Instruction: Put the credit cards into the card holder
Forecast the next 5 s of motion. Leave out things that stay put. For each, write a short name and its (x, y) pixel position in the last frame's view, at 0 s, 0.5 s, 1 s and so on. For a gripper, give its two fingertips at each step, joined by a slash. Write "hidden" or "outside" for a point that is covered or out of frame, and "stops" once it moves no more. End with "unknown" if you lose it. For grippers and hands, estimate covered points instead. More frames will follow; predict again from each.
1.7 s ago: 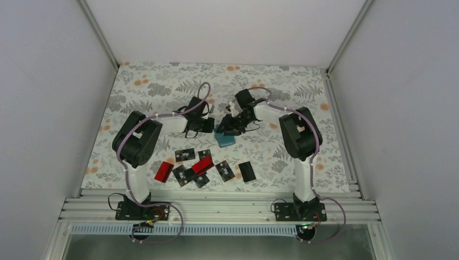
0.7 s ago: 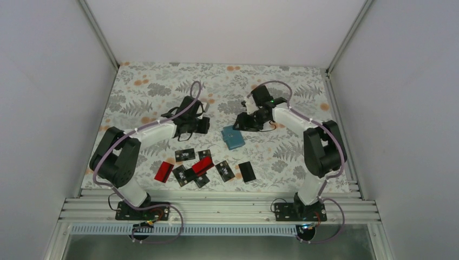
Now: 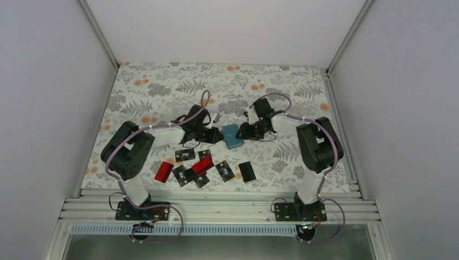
robot's left gripper: (221, 137)/(223, 137) (222, 139)/(223, 139) (222, 138)/(224, 138) (223, 137)/(225, 137) (224, 138)/(226, 138) (223, 139)/(225, 139) (218, 122)/(220, 123) (222, 123)/(224, 123) stops
robot's right gripper: (236, 137)/(243, 137) (234, 139)/(240, 139) (231, 139)/(238, 140) (231, 139)/(237, 139) (232, 132)/(238, 132) (234, 127)/(243, 127) (226, 122)/(231, 122) (225, 126)/(229, 126) stops

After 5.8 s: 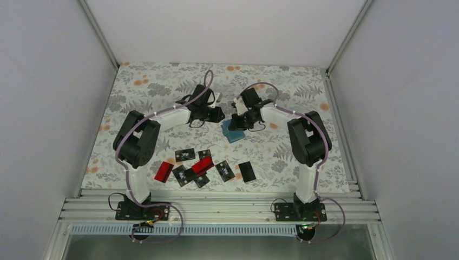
robot's left gripper: (222, 117)/(225, 117) (227, 124)/(230, 124) (227, 124)/(229, 124) (227, 124)/(229, 124) (227, 124)/(229, 124) (227, 124)/(229, 124) (227, 124)/(229, 124) (227, 123)/(229, 124) (227, 123)/(230, 124) (226, 125)/(228, 125) (231, 125)/(231, 125)

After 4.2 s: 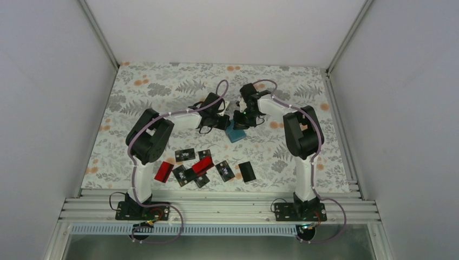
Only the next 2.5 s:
robot's left gripper: (227, 123)/(229, 124) (227, 126)/(228, 126) (230, 130)/(231, 130) (227, 129)/(228, 129) (227, 122)/(229, 122) (213, 105)/(222, 107)
robot's right gripper: (236, 132)/(237, 132) (235, 132)/(236, 132) (233, 132)/(234, 132) (230, 130)/(234, 131) (229, 126)/(241, 127) (234, 108)/(251, 108)

